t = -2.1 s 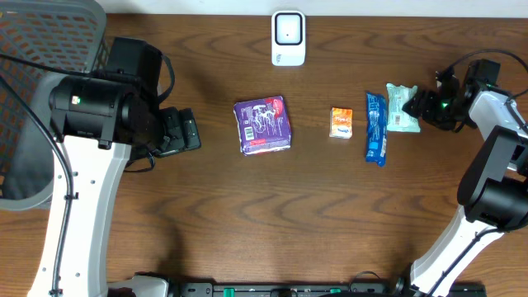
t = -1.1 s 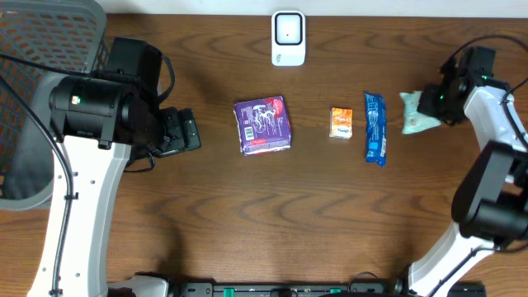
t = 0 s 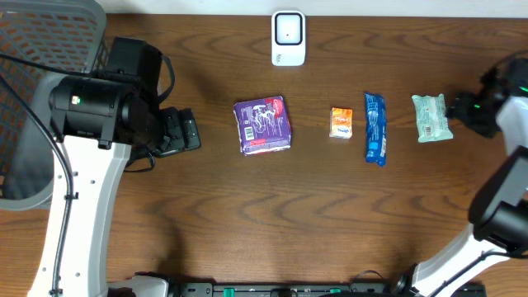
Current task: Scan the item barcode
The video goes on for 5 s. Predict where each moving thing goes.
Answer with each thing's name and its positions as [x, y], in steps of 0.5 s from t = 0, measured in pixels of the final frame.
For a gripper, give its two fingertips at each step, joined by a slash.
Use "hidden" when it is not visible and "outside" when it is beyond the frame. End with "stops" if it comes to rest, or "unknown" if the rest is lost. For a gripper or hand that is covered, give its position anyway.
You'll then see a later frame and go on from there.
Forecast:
mint green packet: [432, 118] [432, 117] [440, 113] [455, 108] [431, 114] [418, 119] [417, 121] [408, 109] [395, 88] [352, 65] [305, 42]
robot's right gripper: [448, 108]/[472, 121] [429, 108]/[445, 119] [436, 116]/[436, 116] [462, 98]/[462, 98] [419, 117]/[429, 116] [402, 76]/[426, 79] [432, 104]/[452, 115] [420, 118]/[423, 120] [400, 94]/[400, 95] [335, 5]/[336, 5] [296, 28]/[297, 29]

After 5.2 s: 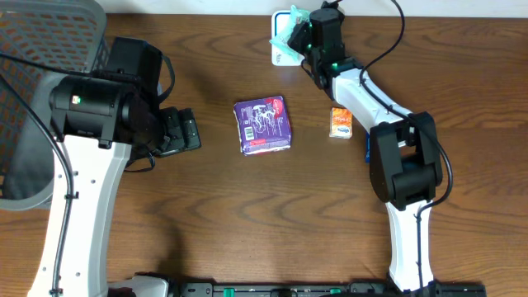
mint green packet: [290, 34] [374, 37] [430, 53] [467, 76] [503, 99] [518, 108] stops
blue Oreo pack: [375, 129] [375, 129] [375, 129] [375, 129] [375, 129] [375, 129] [375, 129] [375, 129] [375, 129] [374, 128] [364, 124]
robot's right gripper: [298, 27]/[299, 28] [358, 9]/[359, 10] [493, 64]/[518, 86] [474, 71]/[505, 97] [384, 93]/[415, 109] [364, 111]/[401, 118] [360, 115]/[389, 114] [363, 116]/[382, 115] [360, 120]/[378, 119] [364, 120]/[382, 118] [391, 126]/[391, 126]

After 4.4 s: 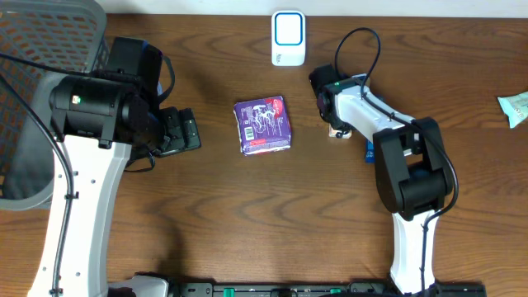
blue Oreo pack: [375, 129] [366, 125] [356, 121] [350, 119] [346, 117] [345, 116] [346, 116] [358, 118] [348, 103] [360, 110] [370, 117]
small orange tissue pack: [341, 123] [336, 119] [332, 116] [328, 113] [323, 111] [321, 112] [316, 118] stops
robot's right gripper: [362, 120]/[380, 118] [388, 125]/[393, 125] [365, 115]/[365, 115] [366, 99]/[366, 99] [340, 101]/[359, 105] [337, 92]/[357, 93] [333, 102]/[353, 104] [362, 111]/[362, 111] [341, 98]/[341, 98] [356, 105]/[358, 107] [391, 105]/[409, 122]

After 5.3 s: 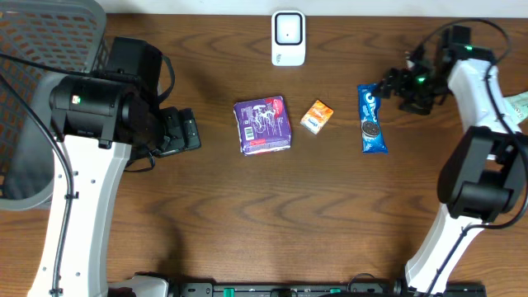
blue Oreo pack: [371, 118] [369, 117] [357, 92] [320, 33] [286, 15] [336, 21] [451, 59] [509, 122] [507, 134] stops
robot's right gripper: [372, 93]/[397, 106] [360, 115]/[374, 121] [353, 107]/[353, 107] [306, 18]/[306, 18] [281, 6]/[281, 6] [313, 2]/[313, 2] [494, 29]/[494, 29] [522, 89]/outside [460, 69]/[489, 95] [348, 91]/[362, 97] [317, 87]/[335, 89]

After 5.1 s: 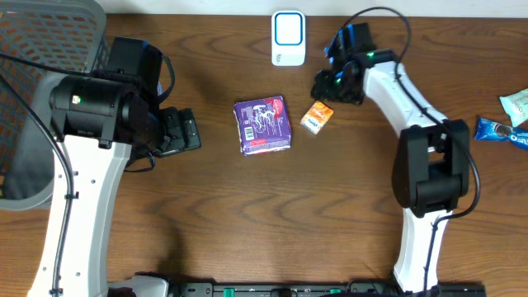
small orange tissue pack: [317, 117] [320, 141] [323, 165] [323, 165] [321, 162] [319, 149] [333, 142] [338, 139] [337, 138] [329, 139] [323, 141]
robot's right gripper: [311, 95]/[328, 97] [316, 141]/[328, 142] [326, 141]/[337, 139] [317, 148]/[329, 137] [322, 172]/[332, 156] [317, 141]/[317, 140] [342, 135]/[346, 137] [332, 112]/[361, 112] [330, 147]/[345, 138] [325, 143]/[337, 137] [325, 135]/[337, 134]

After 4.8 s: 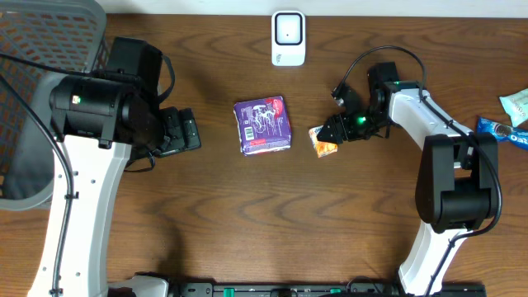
small orange tissue pack: [323, 141] [323, 141] [322, 141] [323, 142] hidden [294, 13] [311, 12] [429, 49] [466, 102] [468, 125] [465, 126]
robot's right gripper: [319, 137]/[334, 135] [325, 137]/[338, 135] [324, 137]/[326, 137] [333, 107]/[334, 107] [320, 7]/[320, 7] [301, 17]/[301, 17] [310, 12]/[310, 12] [439, 43]/[439, 43] [475, 92]/[514, 108] [404, 80]/[433, 99] [301, 92]/[330, 95]

